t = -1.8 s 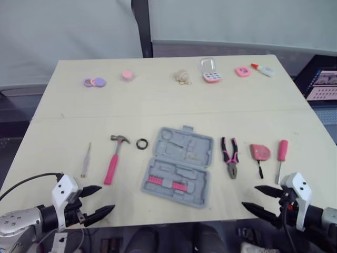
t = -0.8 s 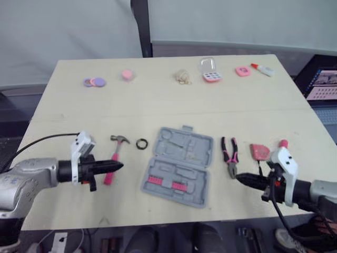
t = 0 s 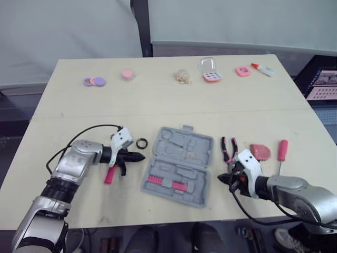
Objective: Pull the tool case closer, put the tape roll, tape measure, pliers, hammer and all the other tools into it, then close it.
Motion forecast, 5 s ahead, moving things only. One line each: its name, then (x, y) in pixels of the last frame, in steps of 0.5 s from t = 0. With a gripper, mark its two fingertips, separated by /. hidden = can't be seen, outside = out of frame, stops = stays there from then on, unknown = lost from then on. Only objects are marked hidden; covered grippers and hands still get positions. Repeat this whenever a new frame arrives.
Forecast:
grey tool case: (178, 167) (178, 167) (178, 167) (178, 168) (179, 172) (180, 179) (180, 184) (180, 188) (180, 190) (179, 192) (180, 193)
left gripper: (144, 156)/(146, 158) (149, 155)/(150, 157) (154, 154)/(155, 156) (156, 156)/(156, 159) (155, 162)/(156, 164) (154, 172)/(154, 174) (153, 179)/(153, 180) (152, 182)/(153, 184) (152, 185)/(152, 187) (151, 187)/(152, 189) (151, 188)/(152, 190)
right gripper: (219, 176)/(217, 177) (214, 174)/(213, 176) (209, 169)/(208, 171) (207, 168)/(206, 169) (206, 169)/(205, 171) (206, 176)/(205, 177) (206, 179)/(205, 181) (206, 182)/(205, 183) (206, 184)/(205, 186) stops

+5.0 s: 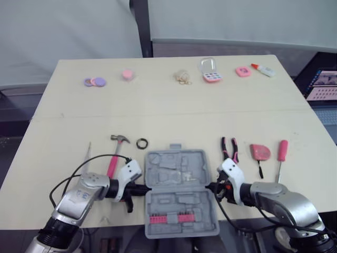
left gripper: (151, 188)/(152, 190) (146, 187)/(147, 189) (130, 184)/(130, 186) (102, 184)/(108, 191) (82, 186)/(95, 204) (87, 181)/(100, 199) (100, 167)/(111, 186) (115, 154)/(119, 176) (128, 143)/(125, 163) (134, 140)/(128, 159) (137, 140)/(130, 158)
right gripper: (205, 186)/(205, 188) (209, 185)/(208, 187) (230, 183)/(229, 185) (256, 186)/(251, 193) (260, 193)/(249, 209) (256, 182)/(244, 201) (254, 171)/(242, 196) (262, 180)/(249, 205) (273, 179)/(259, 203) (278, 182)/(262, 206) (277, 184)/(260, 208)

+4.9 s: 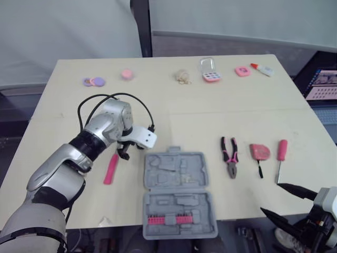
black tape roll: (142, 143) (142, 143) (142, 143) (142, 143) (139, 142) (143, 146) (152, 155) (156, 159) stops
left gripper: (136, 140)/(130, 158) (140, 140)/(133, 159) (140, 141)/(135, 157) (139, 143)/(136, 153) (137, 143)/(136, 147) (142, 146)/(141, 150) (151, 155)/(150, 159) (154, 160)/(153, 164) (154, 161)/(153, 165) stops
right gripper: (276, 184)/(260, 208) (277, 186)/(260, 209) (275, 186)/(258, 210) (272, 184)/(254, 207) (271, 184)/(254, 207) (274, 183)/(257, 206) (279, 183)/(263, 206) (283, 183)/(266, 207) (285, 184)/(268, 209) stops

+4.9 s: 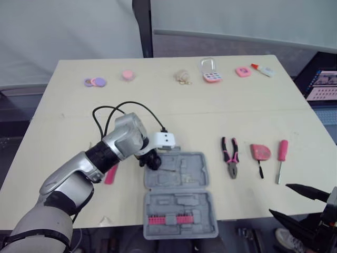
left gripper: (154, 161)/(153, 167) (156, 159)/(154, 166) (153, 153)/(155, 159) (147, 147)/(148, 151) (150, 149)/(152, 154) (154, 151)/(156, 157) (157, 154)/(158, 160) (159, 156)/(159, 162) stops
right gripper: (285, 185)/(269, 209) (285, 183)/(268, 207) (285, 181)/(268, 206) (285, 180)/(267, 203) (284, 179)/(267, 202) (284, 178)/(266, 201) (283, 178)/(266, 201) (284, 180)/(266, 202) (284, 180)/(266, 203) (271, 179)/(255, 204) (267, 180)/(252, 204)

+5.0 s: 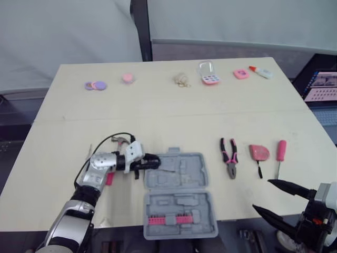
left gripper: (159, 158)/(159, 164) (131, 137)/(133, 142) (112, 189)/(114, 196) (97, 216)/(102, 222) (102, 213)/(107, 220) (102, 202)/(116, 224) (135, 173)/(142, 203) (141, 162)/(146, 192) (144, 163)/(150, 192) stops
right gripper: (267, 180)/(252, 204) (261, 173)/(246, 198) (245, 184)/(234, 208) (244, 190)/(232, 210) (246, 191)/(235, 211) (252, 187)/(239, 204) (280, 179)/(259, 187) (274, 166)/(253, 168) (268, 165)/(249, 167) (263, 163)/(246, 165) (259, 163)/(247, 164)

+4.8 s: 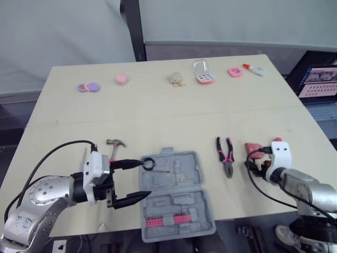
pink tape measure: (255, 152) (255, 154) (254, 160) (251, 171) (249, 181) (250, 182) stops
left gripper: (145, 163)/(152, 192) (144, 166)/(151, 195) (144, 168)/(151, 198) (147, 170)/(152, 200) (149, 171)/(154, 202) (150, 171)/(155, 202) (150, 171)/(156, 202) (145, 169)/(150, 198) (136, 166)/(141, 193) (126, 167)/(131, 196) (123, 171)/(129, 201)
right gripper: (260, 162)/(246, 163) (257, 165)/(249, 166) (254, 171)/(250, 172) (252, 183)/(249, 184) (250, 195)/(247, 196) (257, 199)/(246, 199) (263, 203)/(244, 202) (264, 192)/(248, 200) (261, 172)/(255, 195) (252, 171)/(252, 195) (251, 169)/(253, 192)

